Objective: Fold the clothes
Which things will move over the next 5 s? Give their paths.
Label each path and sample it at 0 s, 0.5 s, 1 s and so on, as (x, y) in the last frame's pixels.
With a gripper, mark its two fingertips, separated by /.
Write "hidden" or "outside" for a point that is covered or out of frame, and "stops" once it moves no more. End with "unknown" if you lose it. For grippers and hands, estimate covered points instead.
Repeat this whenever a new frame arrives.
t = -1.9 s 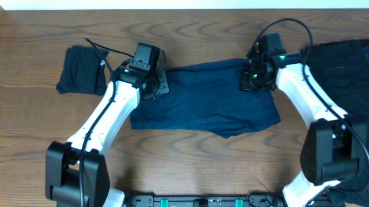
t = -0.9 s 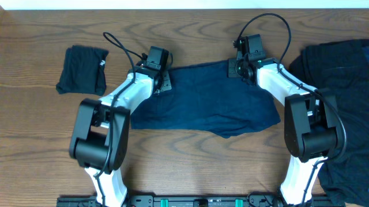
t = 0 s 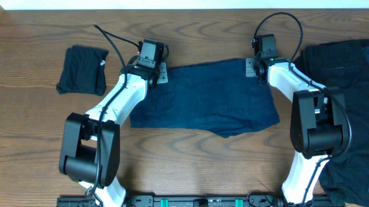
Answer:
robot's left gripper: (154, 72)/(154, 72) (150, 79)/(151, 79) (160, 61)/(161, 61) (180, 76)/(180, 76) (182, 89)/(183, 89) (183, 71)/(184, 71) (185, 75)/(185, 75) (185, 80)/(186, 80) (145, 77)/(158, 74) (129, 93)/(150, 90) (128, 103)/(149, 100)
robot's right gripper: (258, 65)/(258, 65) (257, 64)/(257, 64) (237, 55)/(237, 55) (209, 69)/(209, 69) (209, 70)/(209, 70) (214, 75)/(214, 75) (203, 114)/(203, 114) (205, 122)/(205, 122) stops

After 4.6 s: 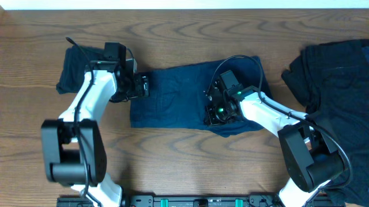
navy blue shorts: (206, 96) (206, 96) (206, 96) (206, 96) (206, 96) (203, 96) (193, 93) (190, 93) (188, 94) (186, 93) (185, 93)
robot's left gripper: (128, 96)/(149, 93) (128, 103)/(149, 100) (135, 102)/(147, 100) (138, 101)/(147, 100) (144, 101)/(144, 101) (141, 100)/(142, 100) (136, 82)/(137, 82) (135, 82)/(136, 82) (135, 84)/(135, 83) (136, 78)/(137, 78) (145, 79)/(145, 79)
robot's right gripper: (205, 122)/(205, 122) (205, 122)/(205, 122) (205, 122)/(205, 122) (205, 122)/(205, 122) (205, 122)/(205, 122) (202, 102)/(203, 102) (198, 104)/(198, 104) (182, 115)/(182, 115) (190, 85)/(190, 85) (177, 97)/(177, 97) (181, 82)/(181, 82)

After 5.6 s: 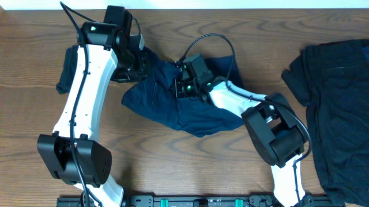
navy blue shorts: (186, 93) (186, 93) (186, 93) (186, 93) (187, 91) (194, 89) (201, 88) (203, 89) (206, 90) stops
robot's left gripper: (143, 77)/(144, 77) (143, 77)/(144, 77) (143, 77)/(144, 77) (142, 77)/(143, 77) (142, 73)/(143, 73) (168, 67)/(169, 67) (179, 64)/(180, 64) (193, 69)/(194, 69) (207, 78)/(208, 78) (216, 79)/(217, 79) (220, 78)/(224, 78)
robot's right gripper: (171, 89)/(171, 89) (177, 74)/(177, 74) (171, 71)/(171, 71) (174, 72)/(174, 72) (243, 81)/(243, 81) (244, 104)/(244, 104) (237, 116)/(237, 116) (233, 118)/(233, 118) stops

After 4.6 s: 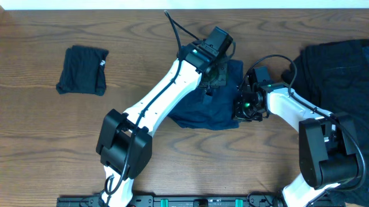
robot's left gripper: (218, 80)/(219, 80) (219, 78)/(228, 78) (209, 75)/(225, 75) (216, 95)/(217, 95) (224, 107)/(224, 107) (223, 116)/(224, 116) (222, 96)/(223, 97) (190, 83)/(193, 84) (191, 109)/(192, 109) (193, 111)/(195, 111) (198, 83)/(199, 84)
robot's right gripper: (233, 118)/(233, 118) (230, 118)/(234, 118) (247, 107)/(251, 108) (249, 74)/(249, 74) (236, 69)/(236, 69) (233, 77)/(233, 77) (234, 72)/(234, 72) (225, 97)/(225, 97) (227, 113)/(227, 113) (230, 113)/(230, 113) (230, 113)/(230, 113)

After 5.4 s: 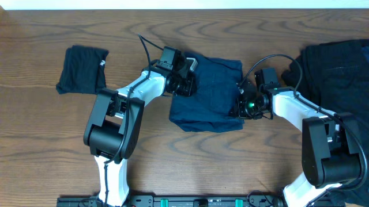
navy blue shorts: (208, 94) (208, 94) (208, 94) (208, 94) (208, 94) (208, 94) (208, 94) (204, 94) (198, 93) (194, 93) (194, 93)
robot's left gripper: (196, 88)/(197, 88) (197, 67)/(198, 68) (192, 64)/(194, 64) (192, 47)/(194, 47) (188, 56)/(190, 56) (189, 65)/(190, 65) (210, 104)/(211, 105) (203, 128)/(205, 128) (148, 106)/(156, 109) (173, 86)/(174, 86) (213, 119)/(214, 119)
robot's right gripper: (230, 113)/(230, 113) (230, 113)/(230, 113) (230, 113)/(230, 113) (230, 113)/(230, 113) (230, 112)/(230, 112) (247, 69)/(271, 72) (257, 70)/(283, 74) stops

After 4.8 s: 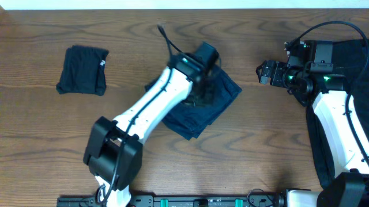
navy blue shorts: (194, 93) (194, 93) (190, 92) (183, 89) (183, 89) (183, 89) (183, 89) (183, 89) stops
robot's left gripper: (203, 104)/(204, 104) (211, 133)/(212, 133) (186, 133)/(187, 133) (162, 129)/(163, 129) (149, 121)/(150, 121) (139, 113)/(160, 108) (144, 108)/(166, 101) (146, 115)/(167, 108) (152, 117)/(174, 111) (153, 117)/(176, 109) (161, 114)/(174, 110)

